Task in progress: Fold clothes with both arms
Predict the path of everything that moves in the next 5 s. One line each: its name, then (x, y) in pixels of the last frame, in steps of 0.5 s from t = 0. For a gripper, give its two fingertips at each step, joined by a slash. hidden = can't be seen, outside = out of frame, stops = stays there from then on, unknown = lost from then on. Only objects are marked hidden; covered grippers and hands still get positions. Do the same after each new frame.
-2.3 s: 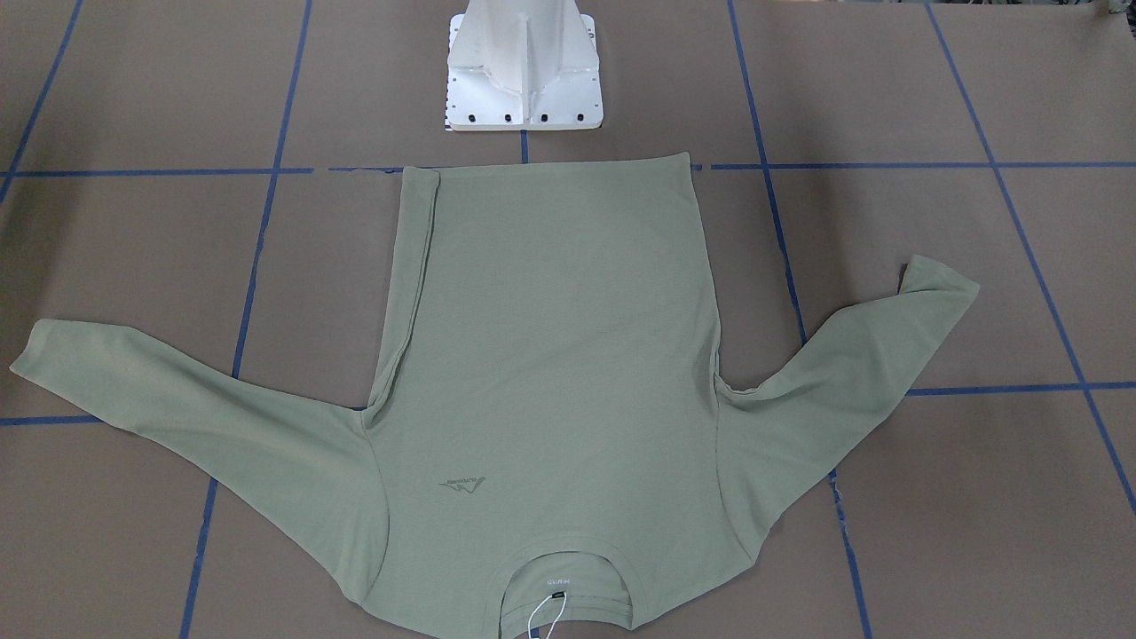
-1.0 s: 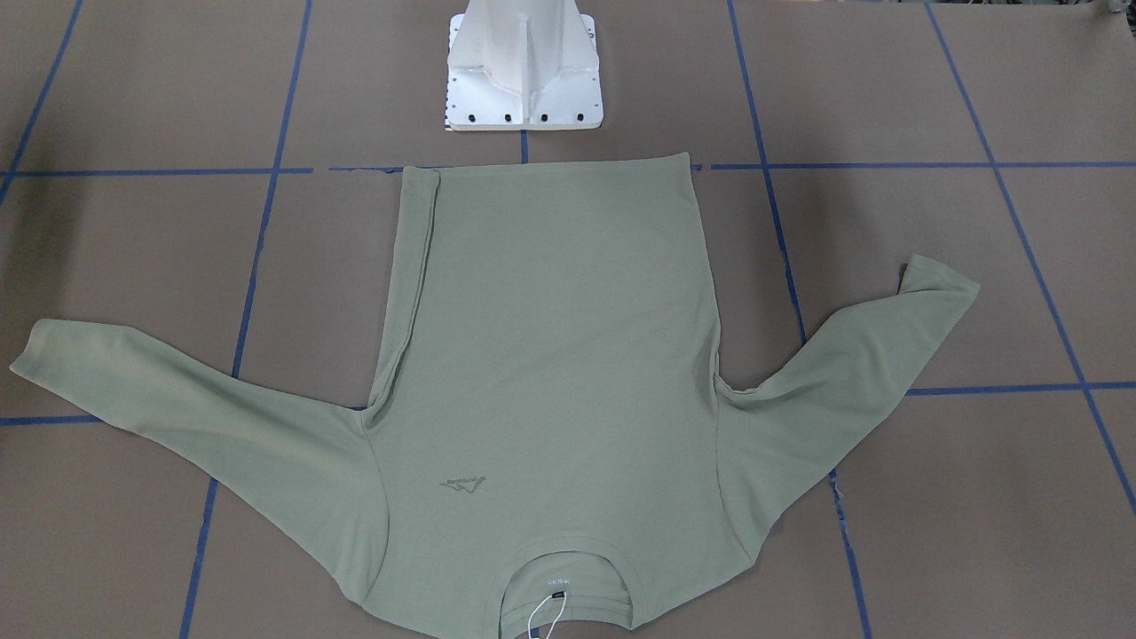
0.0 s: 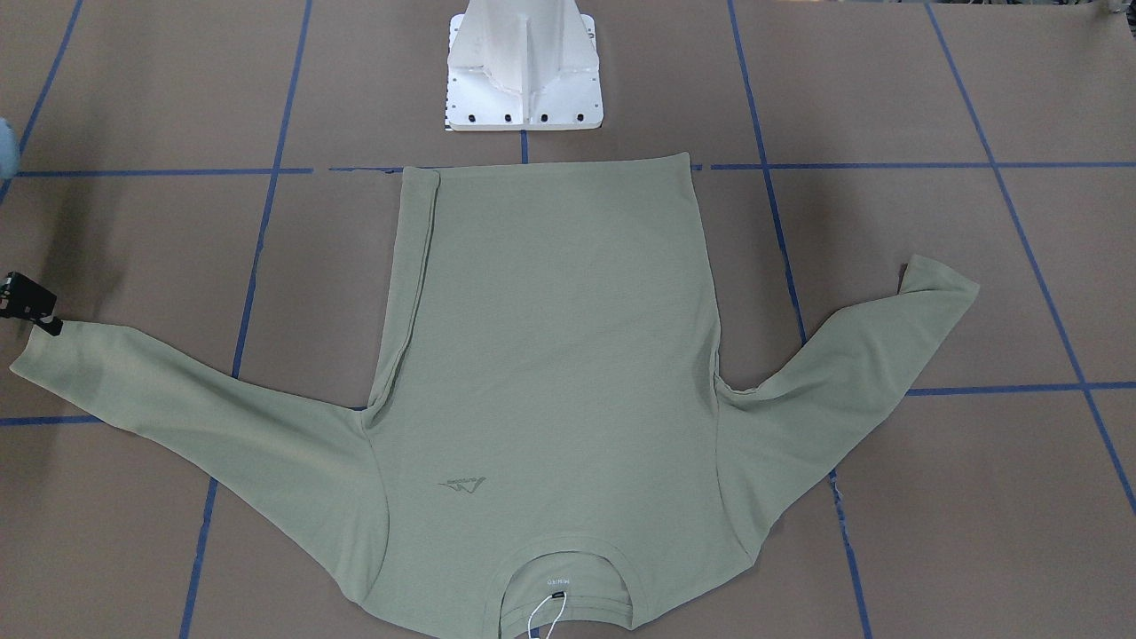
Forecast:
green long-sleeve shirt: (541, 406) (541, 406) (541, 406) (542, 406) (546, 407) (565, 408) (577, 408) (581, 407) stops
robot's left gripper: outside outside outside outside outside outside outside outside outside outside outside/(1132, 294)
robot's right gripper: (55, 333)/outside (64, 343)/(0, 352) (53, 351)/(37, 354) (59, 354)/(56, 354) (95, 377)/(92, 377) (280, 391)/(277, 392) (540, 388)/(537, 389) (642, 346)/(639, 347) (674, 339)/(672, 340) (728, 303)/(691, 318) (714, 303)/(648, 323)

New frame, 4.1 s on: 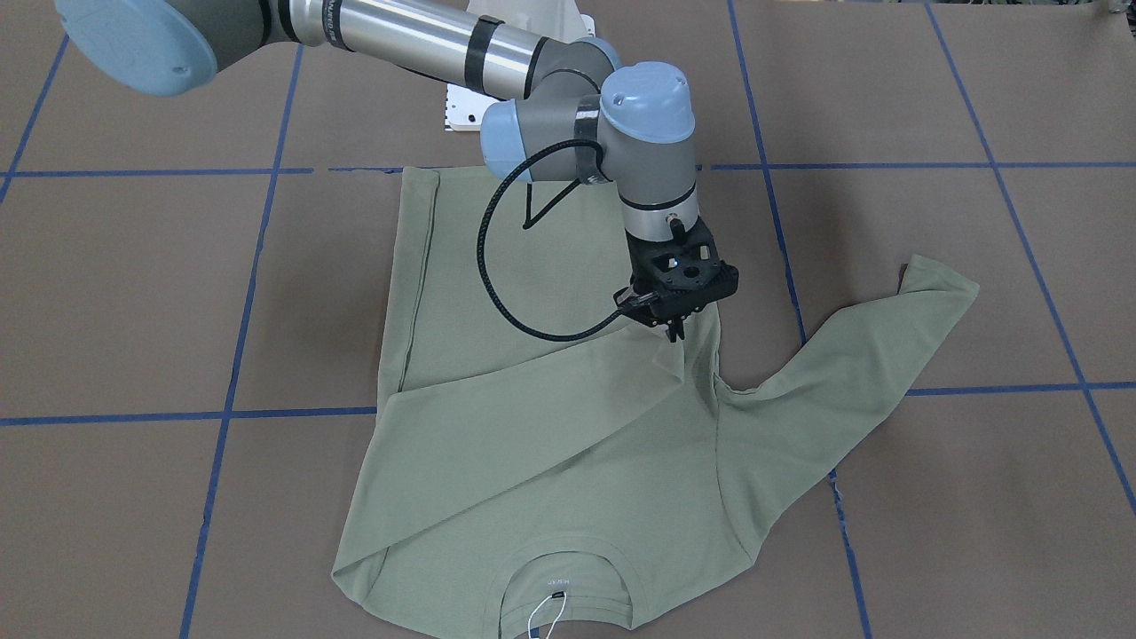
robot's left gripper: outside outside outside/(1113, 298) (1077, 283)/(1022, 277) (995, 263)/(950, 269) (990, 268)/(944, 281) (977, 268)/(931, 280) (963, 266)/(918, 278) (960, 266)/(918, 278) (946, 274)/(928, 279) (937, 276)/(936, 276)
robot's right gripper: (685, 332)/(682, 333) (733, 299)/(685, 318) (693, 305)/(625, 323) (509, 309)/(435, 319) (332, 303)/(251, 315) (256, 299)/(176, 313) stops

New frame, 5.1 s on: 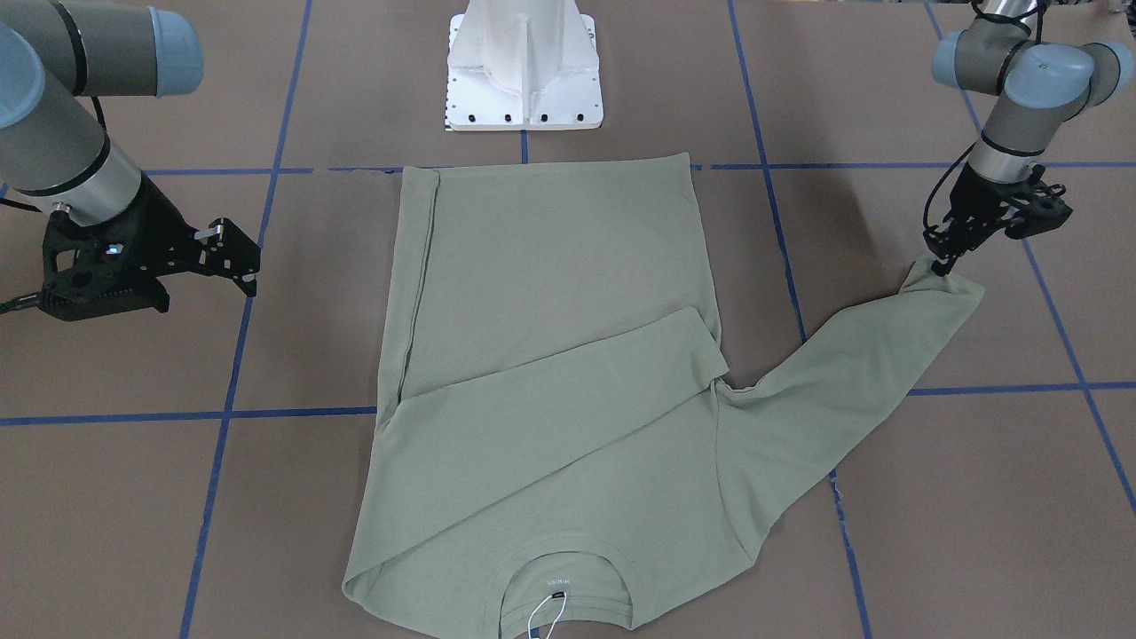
green long-sleeve shirt: (586, 405) (583, 405) (580, 406) (574, 407) (563, 408) (558, 408) stops
robot's left gripper: (937, 276)/(936, 276) (933, 274)/(932, 274) (896, 294)/(896, 295) (814, 367)/(814, 368) (621, 422)/(620, 423) (420, 316)/(419, 316) (398, 316)/(397, 316) (382, 292)/(343, 295) (488, 291)/(420, 289) (634, 259)/(566, 248) (713, 226)/(646, 211)
robot's right gripper: (251, 292)/(171, 307) (251, 292)/(170, 307) (241, 286)/(161, 300) (186, 268)/(107, 277) (96, 261)/(15, 269) (47, 255)/outside (46, 256)/outside (47, 258)/outside (82, 253)/(3, 264) (245, 236)/(178, 245) (369, 188)/(308, 194)

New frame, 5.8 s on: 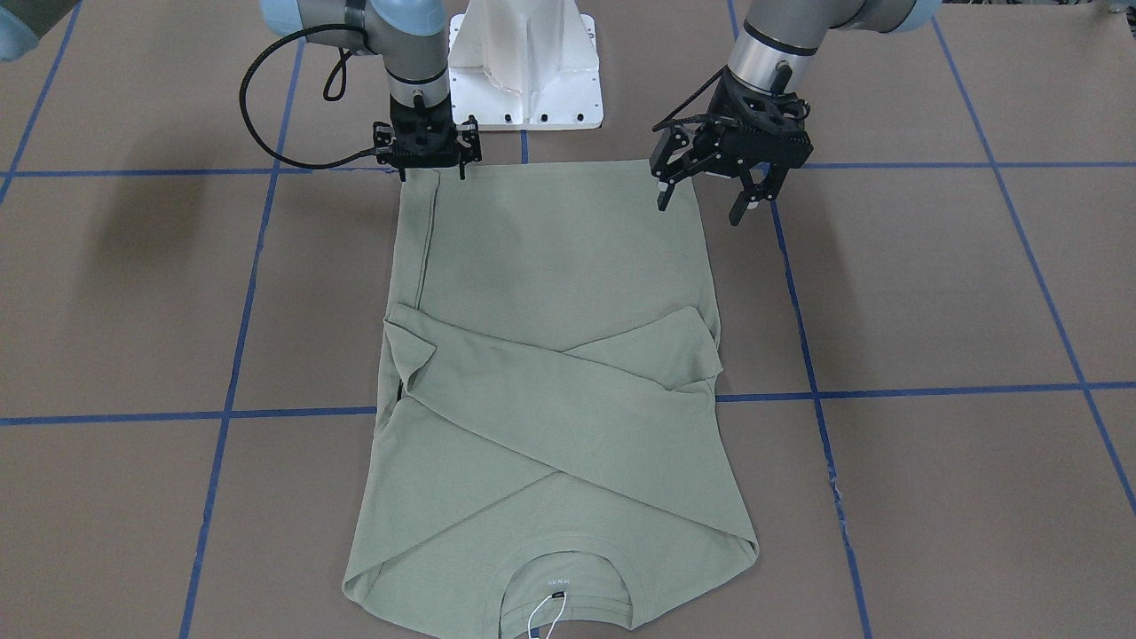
robot's left gripper: (728, 224)/(662, 210) (727, 224)/(661, 210) (724, 228)/(659, 213) (720, 233)/(655, 217) (719, 232)/(654, 216) (717, 232)/(652, 216) (711, 227)/(649, 216) (690, 196)/(635, 195) (696, 170)/(645, 177) (699, 167)/(654, 174) (694, 166)/(657, 173)
robot's right gripper: (459, 178)/(405, 180) (453, 187)/(404, 188) (445, 189)/(412, 190) (444, 190)/(411, 191) (439, 191)/(417, 191) (428, 190)/(426, 190) (421, 176)/(420, 176) (404, 175)/(402, 175) stops

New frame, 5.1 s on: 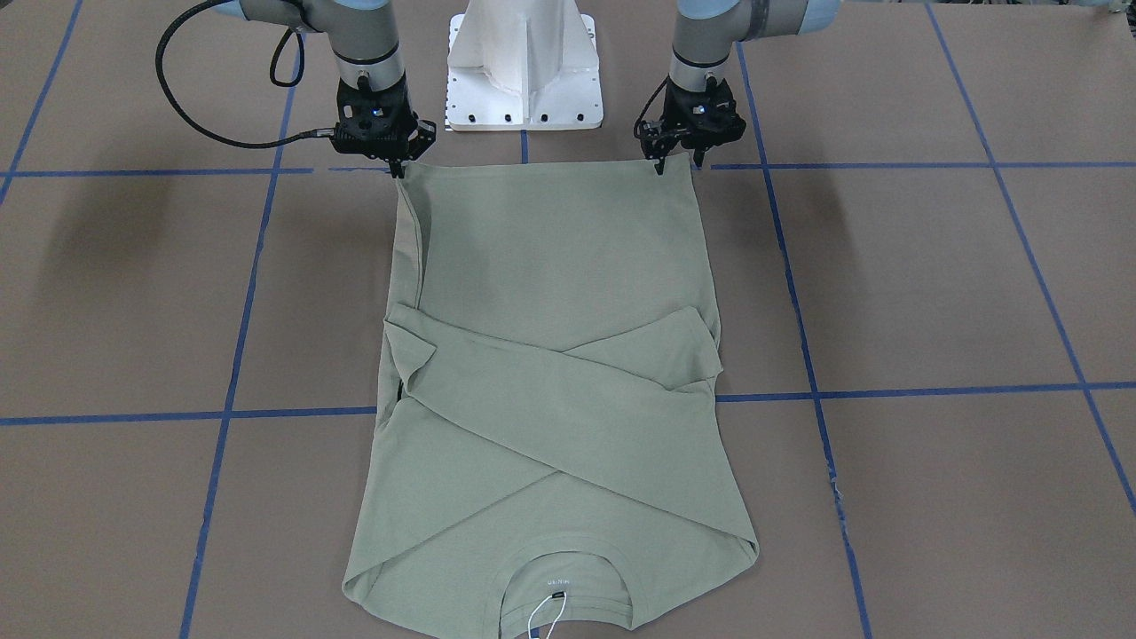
green long-sleeve shirt: (552, 406) (552, 405) (552, 403) (552, 384) (551, 360) (547, 335) (543, 314) (548, 348) (551, 371) (552, 376) (554, 380)
robot's left gripper: (694, 166)/(657, 173) (684, 168)/(663, 172) (670, 160)/(667, 160) (679, 128)/(676, 128) (669, 75)/(666, 75) (657, 40)/(654, 40) (680, 89)/(676, 89) (693, 186)/(690, 186) (721, 302)/(718, 303) (733, 383)/(730, 384) (752, 415)/(749, 416)
robot's right gripper: (399, 177)/(398, 177) (399, 177)/(397, 177) (398, 177)/(396, 177) (378, 152)/(377, 152) (351, 107)/(350, 107) (335, 74)/(334, 74) (346, 130)/(344, 130) (341, 239)/(339, 238) (354, 362)/(352, 362) (361, 419)/(359, 419) (352, 446)/(351, 446)

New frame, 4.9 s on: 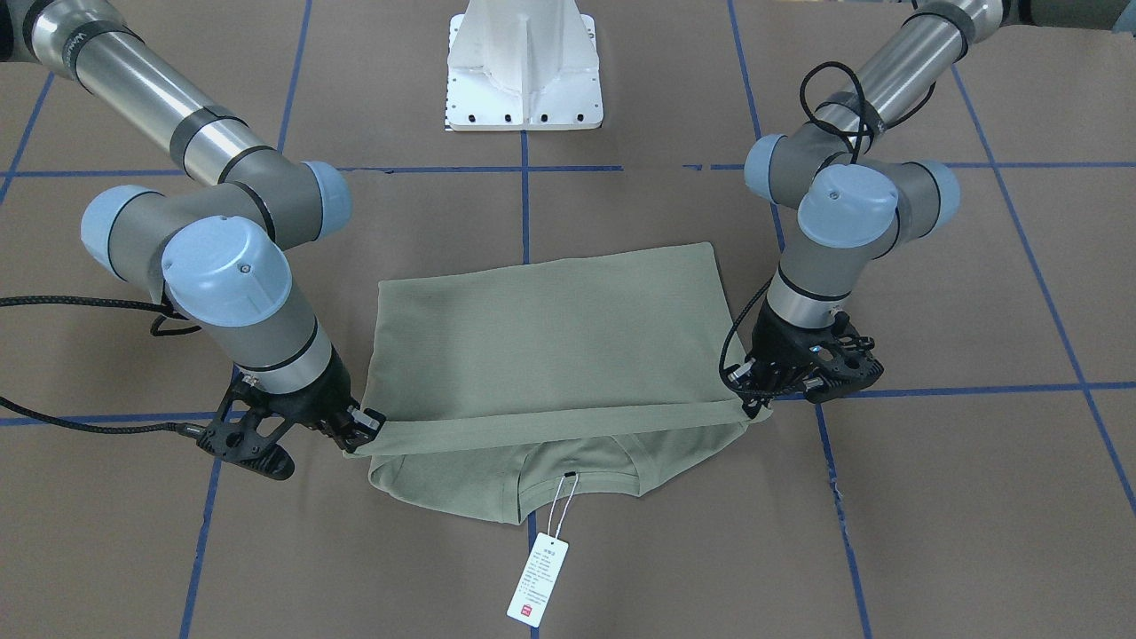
robot's left gripper: (751, 414)/(748, 415) (757, 435)/(754, 436) (755, 441)/(752, 442) (760, 438)/(742, 444) (779, 425)/(723, 443) (775, 418)/(717, 435) (766, 409)/(707, 425) stops
robot's right gripper: (353, 446)/(352, 445) (348, 453)/(346, 453) (357, 457)/(356, 456) (365, 455)/(360, 453) (394, 444)/(338, 426) (401, 316)/(342, 306) (411, 294)/(357, 287) (409, 305)/(372, 301) (403, 312)/(374, 307) (394, 306)/(391, 305) (354, 260)/(353, 260)

